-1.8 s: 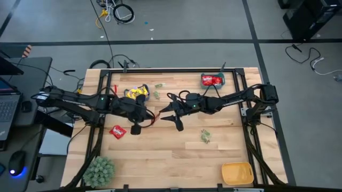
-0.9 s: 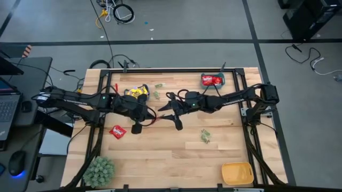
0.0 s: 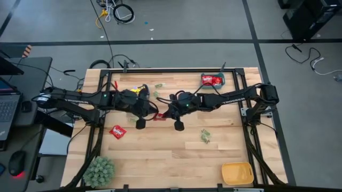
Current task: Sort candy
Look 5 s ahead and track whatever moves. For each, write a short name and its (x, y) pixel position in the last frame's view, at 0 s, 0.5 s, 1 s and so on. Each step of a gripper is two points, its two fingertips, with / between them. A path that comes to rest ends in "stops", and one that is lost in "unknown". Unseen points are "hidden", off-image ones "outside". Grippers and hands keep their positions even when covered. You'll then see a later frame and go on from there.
red candy packet: (159, 117) (173, 99) (200, 79) (204, 79) (208, 78) stops
red candy packet: (118, 132) (118, 132) (118, 132) (118, 132) (118, 132) (118, 132) (118, 132) (118, 132) (118, 132) (121, 130) (131, 124)
robot's left gripper: (158, 111)/(158, 112) (160, 102)/(161, 105) (158, 104)/(158, 105) (158, 104)/(158, 104) (158, 104)/(158, 104) (157, 105)/(157, 105) (157, 107)/(157, 107) (145, 117)/(145, 117) (126, 127)/(127, 130) (121, 128)/(123, 133) (120, 127)/(122, 132)
robot's right gripper: (162, 117)/(162, 117) (175, 100)/(175, 100) (200, 81)/(200, 81) (210, 77)/(210, 77) (208, 80)/(208, 80) (206, 78)/(210, 77) (211, 80)/(211, 80) (211, 77)/(211, 77) (206, 81)/(208, 79) (204, 82)/(207, 80) (202, 83)/(205, 81)

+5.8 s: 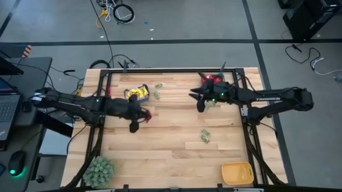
red candy packet: (147, 116) (159, 97) (170, 81) (170, 81) (172, 78) (180, 77) (191, 78) (202, 78) (207, 79) stops
robot's left gripper: (149, 115)/(149, 115) (162, 86)/(162, 86) (169, 78)/(169, 78) (168, 78)/(168, 78) (169, 78)/(169, 80) (166, 74)/(167, 77) (160, 81)/(160, 81) (161, 86)/(161, 86) (161, 87)/(161, 87) (162, 89)/(162, 89) (148, 100)/(148, 100)
robot's right gripper: (189, 94)/(191, 91) (176, 96)/(178, 92) (173, 90)/(176, 85) (172, 84)/(173, 83) (175, 81)/(175, 81) (187, 75)/(187, 75) (210, 73)/(210, 73) (216, 80)/(216, 80) (217, 82)/(218, 82) (216, 83)/(219, 79) (214, 84)/(214, 84)

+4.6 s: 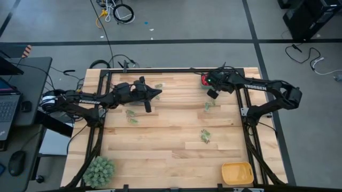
gray tub of yellow candies: (137, 94) (137, 94) (136, 87) (137, 78) stops
orange tub: (237, 173) (237, 173) (237, 173) (237, 173) (237, 173) (237, 173) (237, 173) (237, 173) (227, 165) (215, 155) (202, 139)
robot's left gripper: (162, 90)/(162, 90) (142, 103)/(142, 103) (136, 95)/(136, 95) (134, 85)/(134, 85) (144, 86)/(144, 86) (153, 91)/(153, 91) stops
robot's right gripper: (216, 84)/(218, 82) (213, 85)/(213, 85) (210, 88)/(210, 88) (210, 88)/(210, 88) (207, 104)/(207, 104) (215, 138)/(215, 138) (227, 165)/(226, 159) (226, 168)/(224, 163) (225, 166)/(225, 165) (215, 152)/(215, 152) (200, 124)/(200, 124)

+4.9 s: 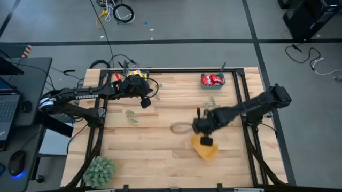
orange tub: (205, 146) (191, 109) (184, 90) (184, 86) (186, 87) (186, 87) (186, 87) (183, 83) (180, 79) (178, 75) (178, 76)
robot's left gripper: (153, 90)/(153, 90) (153, 90)/(153, 90) (160, 96)/(160, 96) (170, 99)/(170, 99) (170, 99)/(170, 99) (166, 102)/(166, 102) (160, 103)/(160, 103) (159, 103)/(159, 103) (159, 103)/(159, 103) (157, 104)/(157, 104) (155, 102)/(157, 105)
robot's right gripper: (203, 131)/(203, 131) (192, 96)/(192, 96) (192, 79)/(192, 79) (194, 77)/(194, 77) (194, 80)/(196, 79) (197, 96)/(197, 90) (194, 99)/(194, 99) (187, 98)/(187, 98) (178, 87)/(178, 87) (176, 79)/(176, 79) (177, 79)/(177, 77)

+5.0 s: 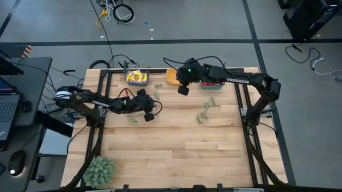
green wrapped candy: (157, 95) (157, 95) hidden hidden hidden hidden (173, 79) stops
robot's left gripper: (155, 102)/(157, 105) (156, 95)/(158, 99) (160, 95)/(160, 95) (170, 88)/(170, 88) (173, 77)/(173, 77) (173, 78)/(173, 78) (167, 75)/(168, 78) (159, 83)/(160, 85) (158, 83)/(159, 86) (159, 79)/(159, 79) (169, 73)/(170, 73)
robot's right gripper: (177, 79)/(177, 77) (182, 84)/(183, 82) (186, 86)/(187, 85) (196, 85)/(197, 83) stops

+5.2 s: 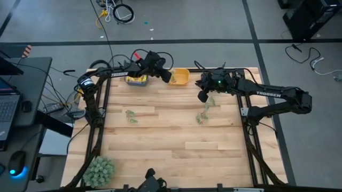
green wrapped candy: (204, 116) (204, 116) (204, 116) hidden hidden hidden hidden hidden hidden hidden (179, 79)
robot's left gripper: (170, 73)/(170, 73) (170, 73)/(171, 75) (173, 80)/(173, 80) (163, 94)/(163, 94) (154, 100)/(154, 100) (150, 100)/(150, 100) stops
robot's right gripper: (195, 84)/(196, 83) (196, 85)/(197, 84) (195, 99)/(195, 99) (199, 114)/(200, 113) (198, 117)/(201, 114) (193, 117)/(193, 117) (184, 92)/(184, 92) (177, 72)/(177, 72) (176, 75)/(177, 75) (180, 83)/(182, 80) (195, 117)/(196, 113)

